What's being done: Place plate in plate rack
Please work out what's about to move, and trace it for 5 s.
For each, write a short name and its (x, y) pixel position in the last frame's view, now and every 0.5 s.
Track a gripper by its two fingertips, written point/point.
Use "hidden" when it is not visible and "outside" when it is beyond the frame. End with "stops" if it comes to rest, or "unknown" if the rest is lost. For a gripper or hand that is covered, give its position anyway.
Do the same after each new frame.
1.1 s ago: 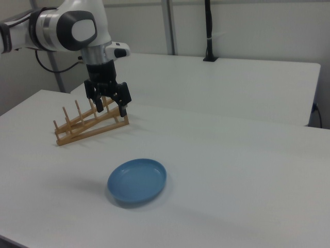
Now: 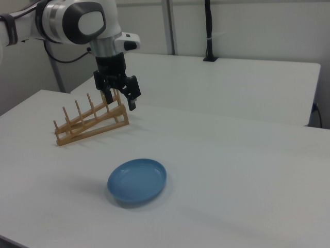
blue plate: (137, 180) (137, 180) (137, 180) (137, 180) (137, 180) (137, 180) (137, 179) (137, 177) (143, 160) (140, 123) (126, 94)
gripper: (133, 109)/(112, 103) (136, 104)/(115, 98) (158, 125)/(134, 118) (174, 167)/(151, 160) (172, 178)/(161, 175) (170, 183)/(161, 181) (168, 185)/(162, 184) (167, 183)/(164, 183) (171, 163)/(169, 163) (166, 111)/(165, 111) (150, 65)/(149, 66)

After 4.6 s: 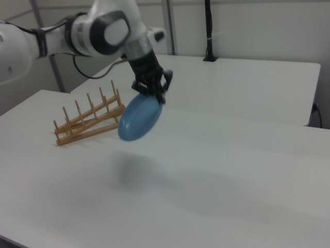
blue plate: (140, 116) (123, 89) (110, 77) (99, 75) (98, 81) (97, 87) (99, 92) stops
gripper: (165, 102)/(163, 103) (144, 61)/(143, 62) (112, 57)/(111, 58) (101, 54)/(101, 55) (97, 58)/(97, 59) (98, 70)/(98, 71) (98, 68)/(95, 75) (92, 66)/(84, 76) (81, 79)/(68, 73) (96, 93)/(78, 86) (121, 109)/(101, 101)

